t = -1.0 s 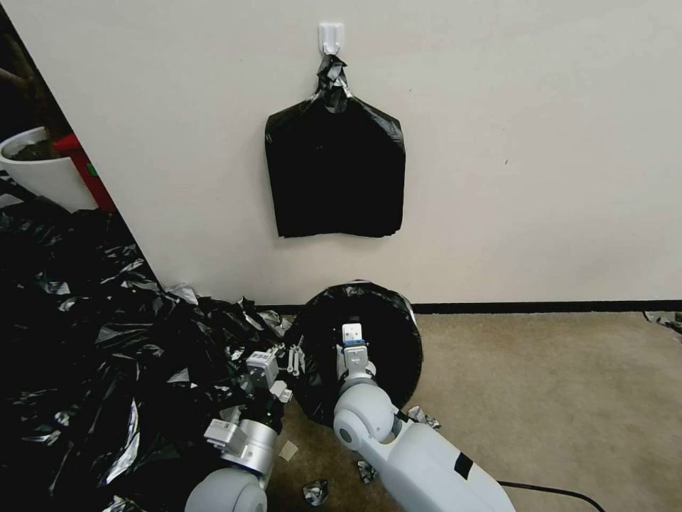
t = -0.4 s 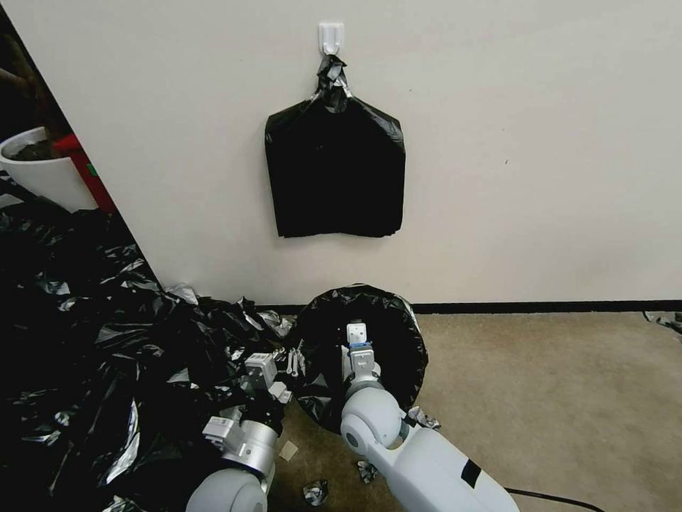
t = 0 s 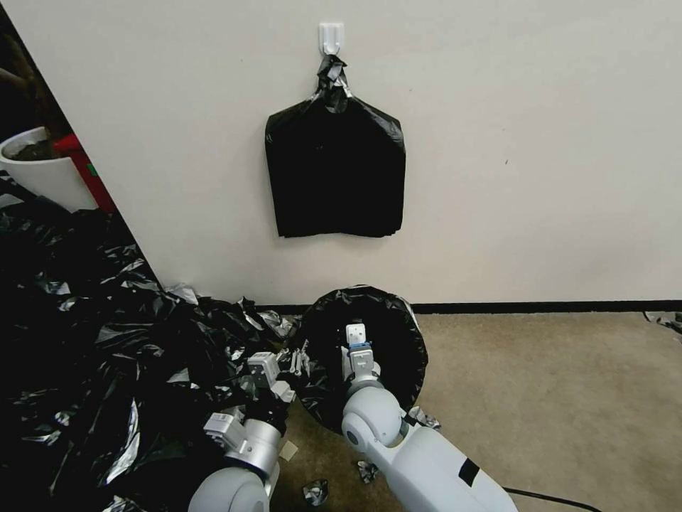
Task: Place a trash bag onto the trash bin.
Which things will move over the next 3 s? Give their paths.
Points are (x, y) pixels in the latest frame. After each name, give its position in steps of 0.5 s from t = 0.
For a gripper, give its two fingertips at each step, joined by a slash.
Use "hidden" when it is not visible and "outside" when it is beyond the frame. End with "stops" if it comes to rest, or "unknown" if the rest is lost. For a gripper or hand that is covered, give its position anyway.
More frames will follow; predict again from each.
black trash bag: (360, 361) (356, 363) (335, 363) (332, 380) (338, 390) stops
round trash bin: (360, 364) (356, 366) (335, 367) (332, 382) (338, 393) stops
robot's left gripper: (305, 328)/(308, 327) (299, 328)/(302, 328) (285, 328)/(288, 328) (287, 359)/(289, 358) (270, 372)/(291, 365) (210, 305)/(256, 299) (174, 277)/(227, 276)
robot's right gripper: (348, 325)/(347, 325) (344, 328)/(338, 329) (344, 301)/(312, 308) (398, 264)/(343, 274) (393, 279)/(341, 286) (426, 272)/(374, 275) (465, 283)/(412, 282)

